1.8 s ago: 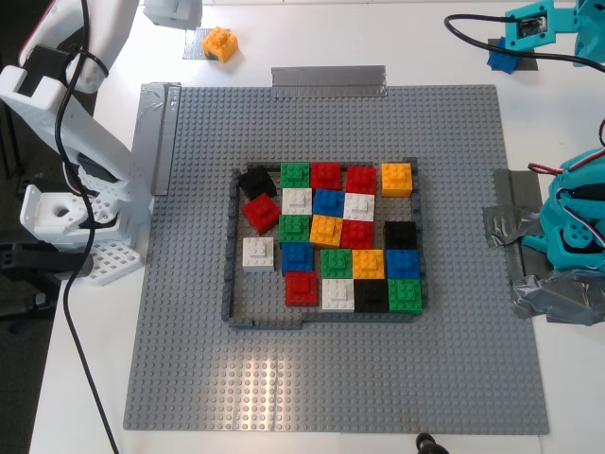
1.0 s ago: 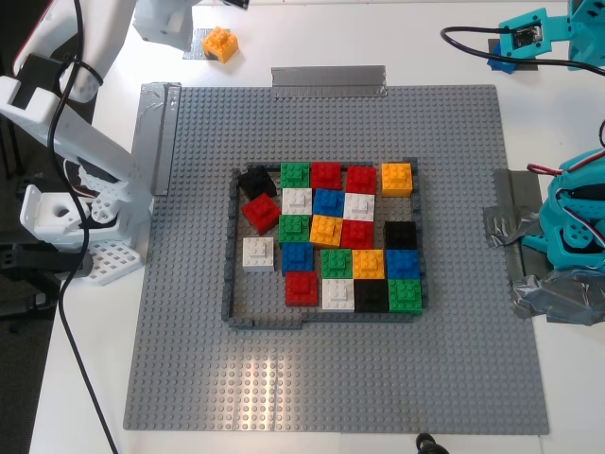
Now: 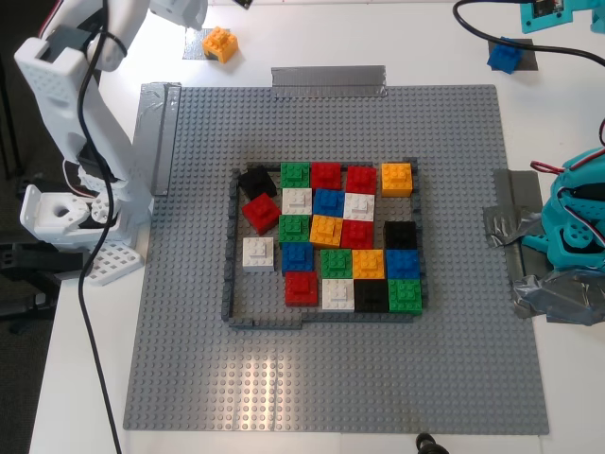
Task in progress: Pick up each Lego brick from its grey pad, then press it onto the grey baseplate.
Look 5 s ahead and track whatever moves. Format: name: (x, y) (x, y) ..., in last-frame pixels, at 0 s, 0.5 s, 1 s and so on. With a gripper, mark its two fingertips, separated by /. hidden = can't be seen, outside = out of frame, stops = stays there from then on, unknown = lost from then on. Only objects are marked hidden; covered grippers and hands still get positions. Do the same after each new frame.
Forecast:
orange Lego brick: (220, 45) (220, 45) (220, 45) (220, 45) (220, 45) (220, 45) (220, 45) (221, 44) (220, 43) (205, 53) (213, 99)
robot's left gripper: (596, 26)/(596, 26) (599, 22)/(599, 22) outside (547, 16)/(527, 0) (526, 30)/(504, 17) (525, 43)/(502, 33) (534, 62)/(509, 50) (528, 58)/(504, 45) (520, 53)/(497, 40) (516, 50)/(495, 36) (510, 51)/(489, 37)
robot's right gripper: (200, 30)/(200, 30) (210, 37)/(211, 35) (213, 39)/(225, 23) (215, 42)/(226, 27) (213, 46)/(225, 31) (213, 50)/(225, 35) (215, 48)/(224, 35) (216, 49)/(221, 42) (215, 47)/(219, 40) (196, 51)/(201, 44) (201, 98)/(208, 90)

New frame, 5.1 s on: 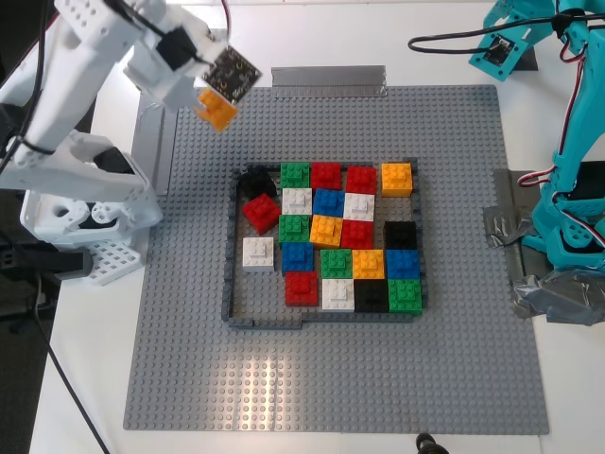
orange Lego brick: (216, 110) (225, 212) hidden (239, 290) (252, 290) (262, 295) (268, 298) stops
blue Lego brick: hidden hidden (510, 57) (506, 60) (471, 69) (444, 121) (424, 164) (416, 186) (407, 195) (400, 200) (397, 204)
robot's left gripper: (510, 52)/(489, 38) (510, 54)/(489, 41) (513, 50)/(506, 44) (523, 50)/(517, 45) (495, 52)/(488, 47) (442, 120)/(434, 115) (426, 165)/(417, 163) (421, 186)/(412, 186) (407, 187)/(398, 187) (402, 197)/(394, 197) (399, 197)/(390, 197)
robot's right gripper: (206, 110)/(214, 103) (214, 197)/(224, 192) (209, 250)/(220, 248) (226, 284)/(237, 284) (242, 284)/(252, 285) (253, 292)/(263, 293) (259, 295)/(269, 296) (259, 294)/(279, 294) (246, 287)/(270, 289) (246, 275)/(246, 275) (248, 277)/(248, 277)

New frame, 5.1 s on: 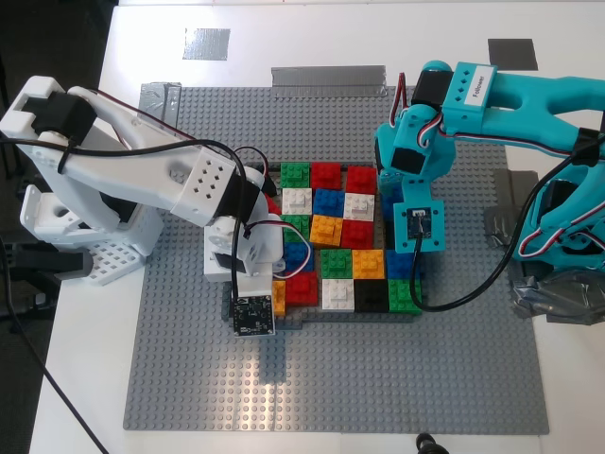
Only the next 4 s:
robot's left gripper: (399, 199)/(390, 199) (392, 202)/(384, 202) (401, 208)/(392, 208) (413, 211)/(392, 212) (401, 170)/(379, 167) (443, 81)/(429, 71) (499, 11)/(499, 11) (565, 35)/(565, 35) (563, 66)/(563, 66)
robot's right gripper: (250, 275)/(250, 275) (251, 255)/(251, 255) (259, 214)/(259, 214) (259, 85)/(260, 84) (209, 24)/(209, 24) outside outside outside outside

